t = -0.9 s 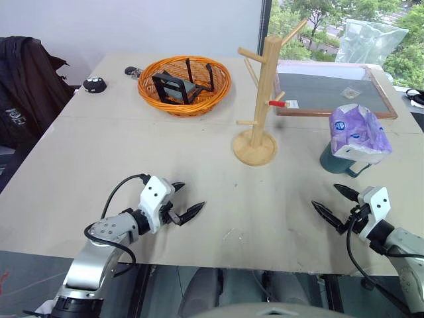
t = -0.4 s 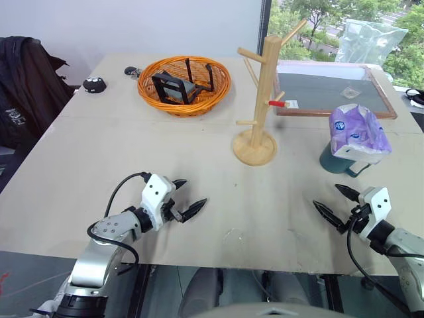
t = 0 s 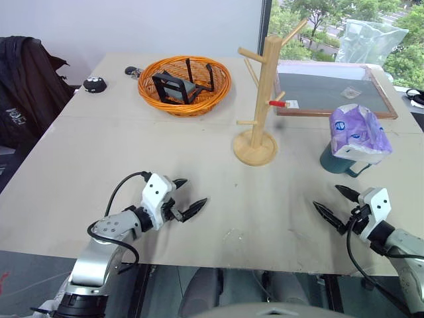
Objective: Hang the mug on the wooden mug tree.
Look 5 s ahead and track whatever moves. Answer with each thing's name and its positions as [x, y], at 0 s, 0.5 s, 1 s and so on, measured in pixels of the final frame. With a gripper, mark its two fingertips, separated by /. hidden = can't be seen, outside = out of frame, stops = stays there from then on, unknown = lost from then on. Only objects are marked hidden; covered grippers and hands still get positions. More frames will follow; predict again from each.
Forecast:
purple tissue pack: [359, 133] [359, 133] [359, 133] [380, 129] [406, 123] [421, 135] [411, 159] [409, 165] stops
teal mug with yellow interior: [347, 152] [347, 152] [347, 152] [347, 152] [347, 152] [347, 152] [347, 152] [347, 152] [347, 149] [344, 155] [323, 131]
left gripper: [188, 180]/[208, 197] [197, 174]/[215, 194] [227, 149]/[242, 179] [244, 142]/[259, 175] [258, 138]/[273, 174] [274, 134]/[288, 170] [279, 137]/[292, 172] [270, 138]/[285, 169] [269, 140]/[286, 170] [267, 142]/[285, 171] [241, 133]/[265, 157]
right gripper: [313, 201]/[335, 185] [333, 197]/[360, 181] [338, 156]/[368, 134] [362, 141]/[387, 120] [391, 133]/[409, 113] outside [381, 161]/[411, 152] [352, 168]/[381, 162] [351, 164]/[372, 161] [356, 163]/[366, 160] [337, 115]/[340, 110]

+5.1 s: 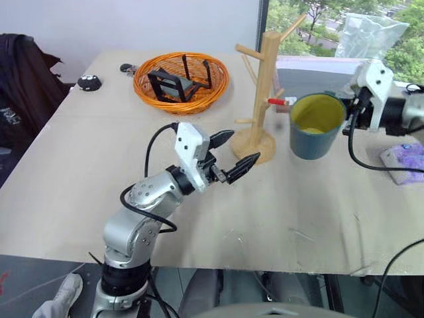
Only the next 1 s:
teal mug with yellow interior: [317, 125] [282, 124] [274, 127]
left gripper: [235, 131]/[260, 153] [221, 135]/[249, 156] [221, 134]/[249, 154]
right gripper: [333, 103]/[333, 97] [291, 105]/[291, 97] [292, 103]/[300, 85]

